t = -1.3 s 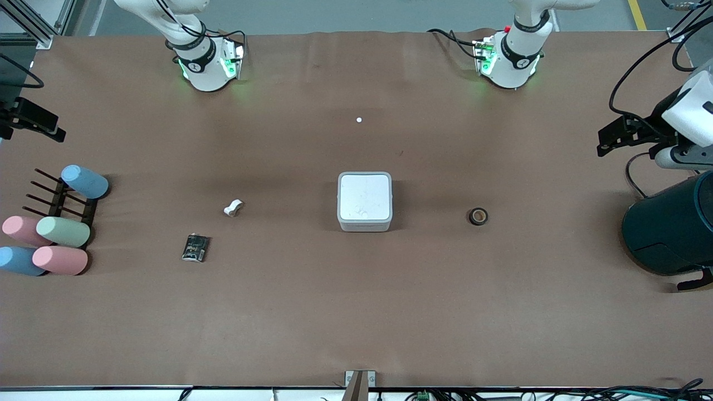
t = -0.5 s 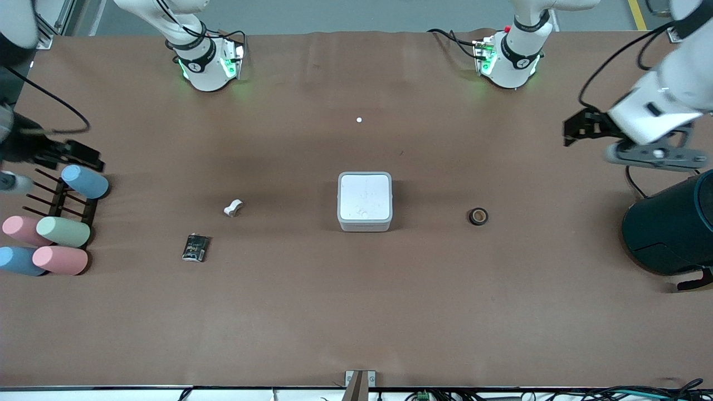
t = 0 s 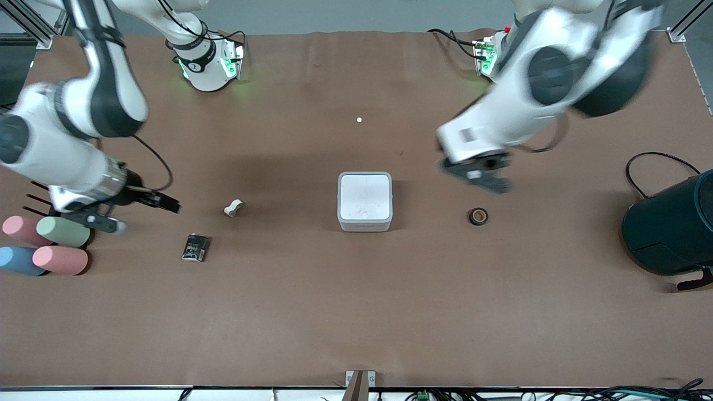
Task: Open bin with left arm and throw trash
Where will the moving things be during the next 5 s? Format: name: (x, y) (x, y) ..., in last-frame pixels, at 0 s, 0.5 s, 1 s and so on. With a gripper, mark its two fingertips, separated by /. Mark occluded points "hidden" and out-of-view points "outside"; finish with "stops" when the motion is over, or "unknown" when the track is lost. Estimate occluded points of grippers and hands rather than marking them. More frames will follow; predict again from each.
small white scrap: (233, 207) (233, 207) (233, 207) (234, 208) (240, 211) (247, 214) (275, 215) (336, 210) (353, 205) (359, 205) (362, 205)
robot's left gripper: (446, 157)/(468, 165) (371, 203)/(372, 203) (362, 215)/(362, 215) (361, 221)/(361, 221) (370, 214)/(370, 214) (433, 218)/(433, 218) (460, 222)/(472, 228) (465, 221)/(492, 234) (466, 213)/(492, 225) (468, 215)/(483, 222) (428, 216)/(445, 223)
robot's right gripper: (147, 200)/(177, 210) (199, 212)/(224, 224) (209, 214)/(231, 225) (219, 208)/(235, 216) (226, 208)/(231, 211) (224, 211)/(229, 214) (265, 219)/(269, 225) (331, 211)/(334, 217) (343, 195)/(353, 210) (323, 193)/(340, 220) (213, 214)/(235, 237)

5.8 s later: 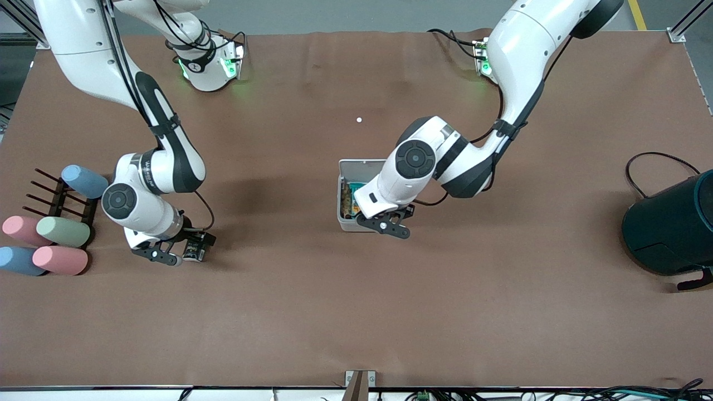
small black packet: (195, 247) (195, 247) (195, 246) (194, 242) (222, 230) (305, 214) (347, 213) (359, 205) stops
robot's left gripper: (370, 210)/(388, 215) (369, 210)/(387, 214) (369, 210)/(397, 217) (373, 209)/(404, 217) (451, 216)/(490, 216) (546, 184)/(593, 184) (604, 148)/(653, 151) (604, 150)/(654, 151) (596, 150)/(644, 150) (598, 151)/(645, 151) (607, 153)/(653, 152)
robot's right gripper: (183, 234)/(210, 242) (180, 241)/(207, 246) (185, 242)/(204, 245) (189, 234)/(200, 236) (223, 222)/(233, 229) (313, 208)/(320, 216) (354, 203)/(361, 210) (354, 192)/(369, 207) (321, 191)/(341, 216) (177, 172)/(207, 194) (52, 122)/(92, 132)

